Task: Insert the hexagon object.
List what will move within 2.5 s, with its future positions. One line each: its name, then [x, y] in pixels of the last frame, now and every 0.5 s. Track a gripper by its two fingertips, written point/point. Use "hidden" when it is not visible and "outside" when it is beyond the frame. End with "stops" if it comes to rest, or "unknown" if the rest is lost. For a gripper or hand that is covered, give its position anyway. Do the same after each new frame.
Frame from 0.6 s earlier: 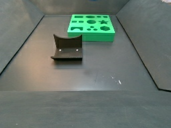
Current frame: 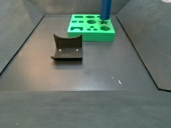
blue hexagonal peg: [106, 5] [108, 9] [109, 12] [109, 14] [108, 14] [110, 16]
robot gripper: outside outside outside [105, 5]/[118, 5] [104, 5]/[117, 6] [105, 12]/[118, 12]

